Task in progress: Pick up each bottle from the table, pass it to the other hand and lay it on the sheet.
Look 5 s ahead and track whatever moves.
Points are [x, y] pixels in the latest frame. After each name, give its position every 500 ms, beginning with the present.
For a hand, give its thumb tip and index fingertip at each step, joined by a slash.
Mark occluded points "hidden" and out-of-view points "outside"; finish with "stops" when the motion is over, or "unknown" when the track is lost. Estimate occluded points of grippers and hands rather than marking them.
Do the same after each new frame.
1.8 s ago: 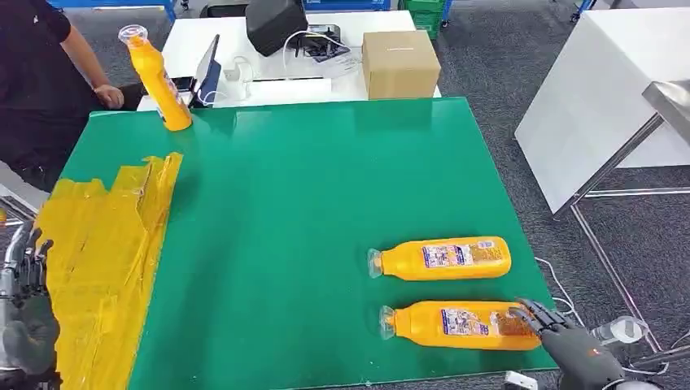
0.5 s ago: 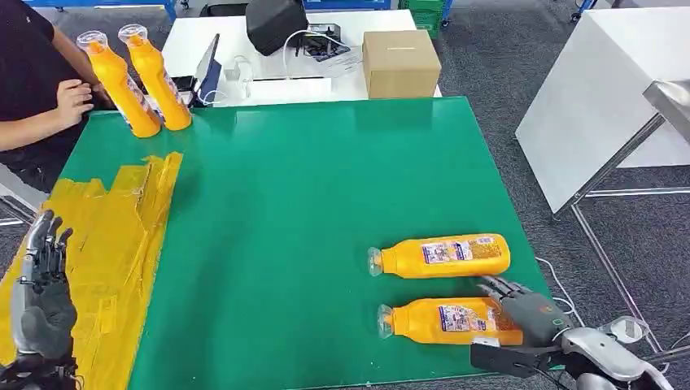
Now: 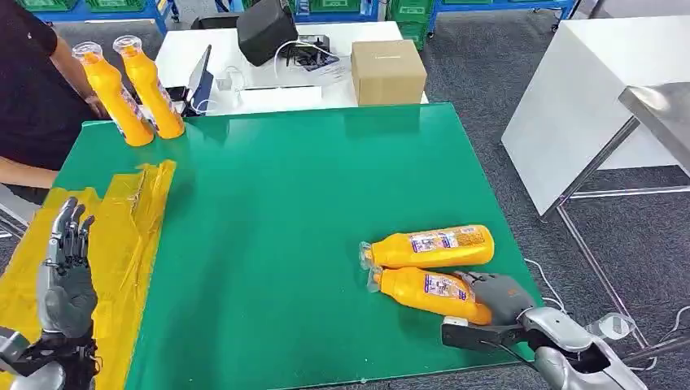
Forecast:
orange juice bottle: [434, 294] [406, 288] [362, 217] [312, 209] [255, 223] [210, 261] [203, 273] [205, 275] [203, 274] [178, 283] [149, 295]
left robot hand: [82, 298]/[93, 218] [103, 299]/[117, 224] [167, 281]/[184, 217] [222, 290]/[230, 220] [240, 285]/[234, 219] [241, 291]/[238, 227] [238, 296]/[243, 244] [239, 297]/[245, 250] [237, 290]/[226, 247] [205, 299]/[196, 256] [169, 311]/[164, 267]
right robot hand: [458, 320]/[453, 274] [438, 323]/[424, 274] [375, 271]/[383, 210] [333, 267]/[338, 201] [277, 285]/[283, 217] [249, 311]/[239, 249] [244, 318]/[234, 259] [246, 320]/[238, 262] [283, 297]/[272, 237] [344, 291]/[335, 225] [407, 289]/[402, 217]

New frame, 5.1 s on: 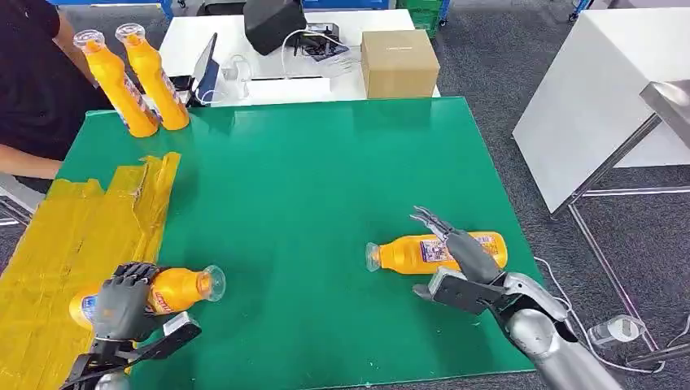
orange juice bottle: [146, 296] [164, 256] [167, 261] [167, 257] [160, 256] hidden [18, 106] [83, 84] [89, 84] stops
orange juice bottle: [438, 253] [438, 253] [438, 253] [441, 254] [451, 257] [441, 250] [350, 245] [269, 243] [249, 245] [226, 271] [222, 280]
left robot hand: [164, 312]/[160, 268] [185, 282]/[188, 228] [196, 278]/[191, 225] [210, 287]/[205, 232] [236, 279]/[220, 219] [224, 267]/[207, 221] [209, 284]/[202, 225] [240, 306]/[226, 233] [250, 313]/[231, 238] [247, 307]/[230, 229] [247, 304]/[229, 240]
right robot hand: [415, 289]/[411, 215] [433, 280]/[423, 208] [448, 275]/[441, 209] [453, 284]/[446, 227] [457, 280]/[460, 239] [446, 277]/[456, 236] [370, 285]/[370, 231] [287, 291]/[292, 229] [261, 294]/[271, 234] [236, 313]/[246, 255] [238, 324]/[243, 261]
human hand on the left: outside outside [26, 114]/[60, 119] [110, 234]/[81, 268] [115, 239]/[106, 283] outside outside [87, 111]/[110, 136] [89, 109]/[102, 131] outside outside
human hand on the right: outside outside [109, 98]/[116, 101] [101, 98]/[107, 103] [102, 99]/[107, 105] [99, 101]/[104, 106] [95, 95]/[101, 101] outside outside outside outside

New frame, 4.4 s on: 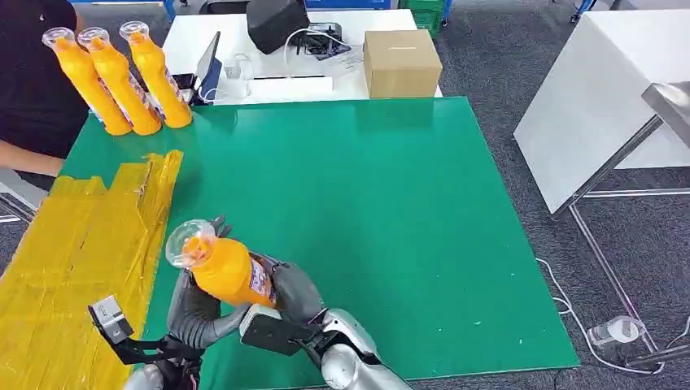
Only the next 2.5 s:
orange juice bottle: [226, 269] [223, 278] [219, 287] [216, 295] [97, 285] [105, 305]
left robot hand: [247, 307]/[230, 226] [247, 305]/[229, 238] [247, 303]/[229, 250] [247, 301]/[229, 262] [146, 293]/[125, 245] [148, 310]/[146, 265]
right robot hand: [236, 311]/[247, 253] [238, 322]/[244, 260] [240, 332]/[240, 267] [241, 343]/[237, 274] [272, 347]/[278, 256] [301, 346]/[284, 254]

